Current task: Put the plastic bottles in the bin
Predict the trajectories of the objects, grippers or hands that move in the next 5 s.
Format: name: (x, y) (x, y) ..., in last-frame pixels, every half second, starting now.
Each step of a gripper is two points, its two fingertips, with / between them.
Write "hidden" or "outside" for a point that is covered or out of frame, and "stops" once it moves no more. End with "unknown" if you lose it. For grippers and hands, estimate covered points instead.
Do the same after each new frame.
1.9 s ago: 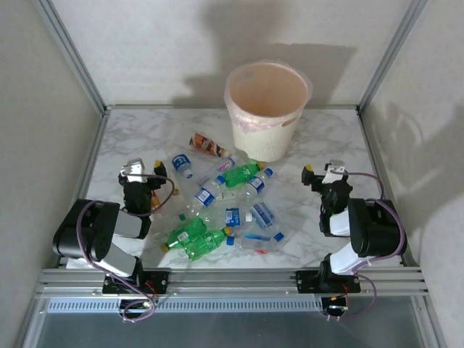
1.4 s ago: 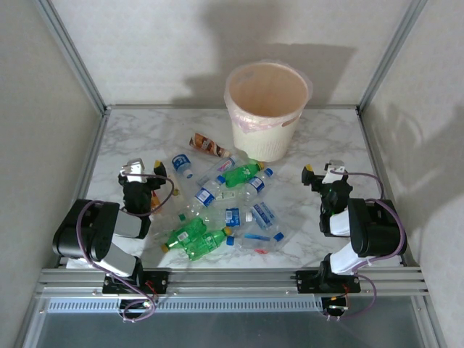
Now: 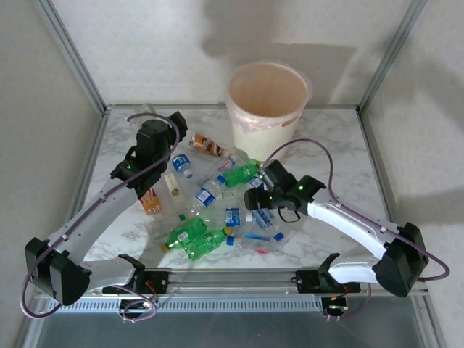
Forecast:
clear water bottle with blue cap and pale blue label: (265, 219) (265, 219) (266, 219) (269, 216) (273, 212) (274, 176) (280, 110) (277, 90) hidden hidden hidden
clear bottle with dark blue label and blue cap: (204, 196) (204, 196) (204, 198) (200, 197) (194, 196) stops
robot's left gripper: (154, 127)/(174, 115) (157, 121)/(178, 110) (159, 121)/(178, 112) (162, 122)/(179, 113) (163, 123)/(180, 114) (167, 123)/(184, 114) (168, 126)/(185, 117) (159, 134)/(176, 123) (166, 143)/(181, 129) (183, 134)/(196, 119) (192, 144)/(207, 127)
robot's right gripper: (250, 200)/(272, 198) (254, 219)/(278, 215) (258, 225)/(280, 220) (264, 219)/(281, 217) (268, 211)/(281, 211) (269, 175)/(283, 177) (272, 92)/(286, 96) (277, 74)/(292, 79) (267, 73)/(289, 80) (257, 117)/(281, 118) (258, 147)/(281, 147)

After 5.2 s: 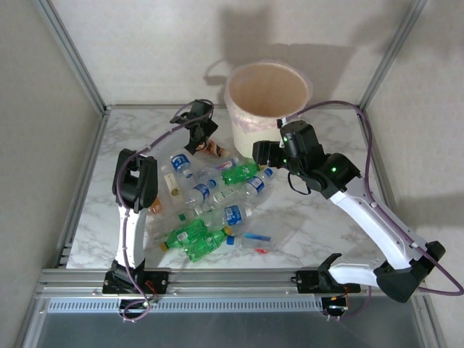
brown coffee bottle: (209, 146) (209, 146) (209, 147) (208, 147) (205, 126) (205, 105) (216, 100) (225, 93) (249, 78) (270, 74) hidden
robot's left gripper: (195, 146)/(210, 129) (197, 151)/(211, 136) (198, 150)/(209, 138) (198, 149)/(207, 140) (187, 118)/(197, 106) (195, 102)/(205, 90) (212, 98)/(220, 88) (213, 100)/(223, 86) (155, 84)/(172, 64) (149, 115)/(167, 96) (146, 162)/(168, 145)
robot's right gripper: (258, 148)/(281, 148) (258, 148)/(280, 148) (259, 148)/(281, 148) (261, 145)/(282, 146) (241, 136)/(261, 135) (223, 126)/(244, 125) (218, 127)/(235, 126) (221, 125)/(228, 125) (251, 92)/(259, 94) (266, 98)/(274, 101) (260, 93)/(278, 98)

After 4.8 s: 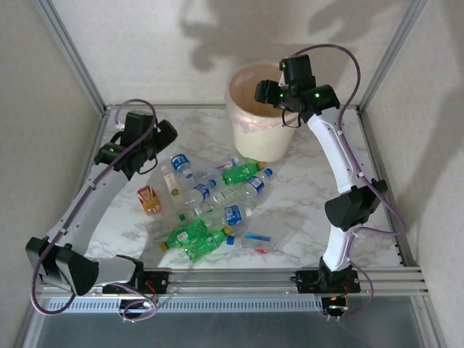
clear bottle with cream label: (173, 187) (173, 187) (173, 187) (173, 187) (174, 187) (173, 178) (174, 151) (188, 134) (201, 130) (206, 128) (215, 118)
robot's left gripper: (147, 147)/(168, 130) (152, 173)/(171, 159) (159, 184)/(176, 173) (162, 187)/(179, 177) (166, 186)/(179, 179) (163, 183)/(175, 176) (158, 140)/(171, 131) (183, 126)/(195, 116) (198, 123)/(208, 112) (201, 123)/(210, 112) (196, 117)/(213, 98)
robot's right gripper: (261, 94)/(279, 99) (260, 104)/(277, 108) (258, 121)/(274, 124) (259, 120)/(274, 123) (260, 120)/(274, 124) (260, 120)/(274, 123) (232, 126)/(250, 126) (203, 153)/(221, 147) (200, 144)/(221, 140) (200, 146)/(214, 144) (203, 144)/(215, 143)

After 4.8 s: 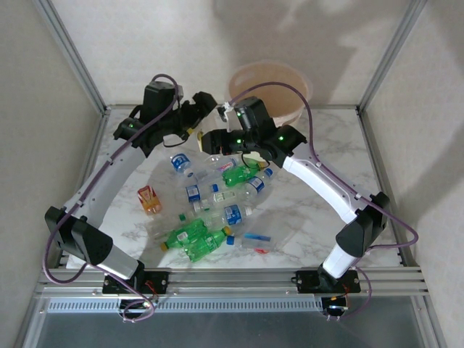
clear bottle with cream label: (208, 128) (226, 103) (248, 85) (273, 72) hidden hidden hidden hidden hidden hidden hidden
robot's left gripper: (198, 123)/(215, 105) (180, 103)/(195, 84) (171, 106)/(185, 88) (167, 118)/(183, 100) (165, 121)/(182, 104) (161, 124)/(179, 107) (159, 138)/(177, 122) (164, 158)/(182, 143) (162, 157)/(178, 143) (167, 158)/(180, 145) (168, 158)/(179, 149)
robot's right gripper: (202, 145)/(214, 144) (211, 133)/(224, 132) (267, 78)/(281, 82) (270, 80)/(285, 83) (272, 91)/(286, 93) (269, 99)/(291, 100) (267, 97)/(288, 98) (233, 149)/(254, 147) (226, 154)/(247, 151) stops

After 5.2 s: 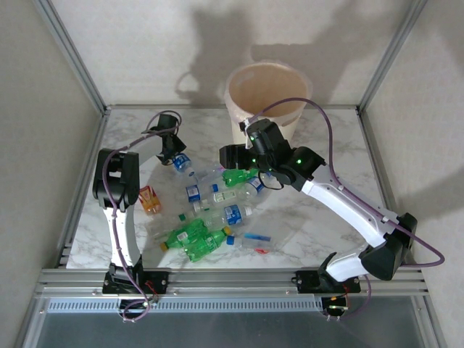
clear bottle with blue label and white cap: (180, 160) (188, 144) (196, 128) (203, 115) (207, 115) (214, 110) (245, 88) (273, 70) (265, 88) hidden hidden
robot's left gripper: (169, 158)/(179, 149) (167, 139)/(176, 129) (187, 109)/(193, 98) (199, 104)/(204, 92) (206, 103)/(210, 92) (206, 107)/(214, 87) (188, 94)/(203, 76) (166, 102)/(182, 85) (142, 124)/(159, 106) (127, 150)/(145, 132) (130, 193)/(149, 178)
robot's right gripper: (223, 155)/(244, 152) (221, 149)/(242, 147) (208, 140)/(226, 138) (208, 141)/(221, 140) (210, 138)/(219, 139) (212, 138)/(218, 138) (230, 121)/(237, 122) (267, 94)/(274, 97) (256, 96)/(268, 99) (251, 103)/(266, 106) (224, 132)/(240, 132)

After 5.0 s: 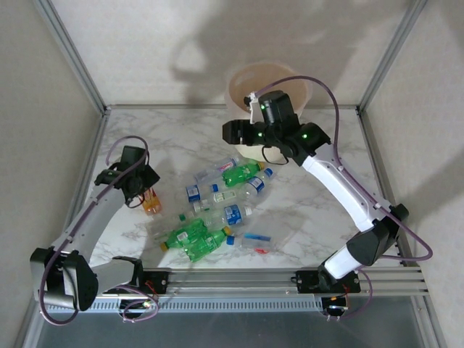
small bottle with orange and red label: (150, 202) (150, 202) (151, 201) (150, 193) (156, 148) (183, 128) (197, 126) (203, 126) (205, 126) (208, 125) (220, 111)
robot's left gripper: (130, 192)/(149, 177) (135, 201)/(153, 187) (140, 202)/(154, 192) (139, 197)/(151, 189) (138, 139)/(150, 129) (181, 122)/(190, 110) (194, 117)/(201, 105) (200, 118)/(207, 106) (203, 119)/(211, 107) (203, 122)/(215, 104) (186, 110)/(203, 92)
robot's right gripper: (224, 132)/(241, 132) (217, 137)/(235, 136) (221, 140)/(238, 140) (224, 139)/(240, 139) (222, 135)/(238, 135) (208, 145)/(222, 144) (203, 149)/(217, 149) (202, 150)/(211, 150) (204, 149)/(212, 149) (206, 148)/(212, 148) (216, 137)/(222, 137)

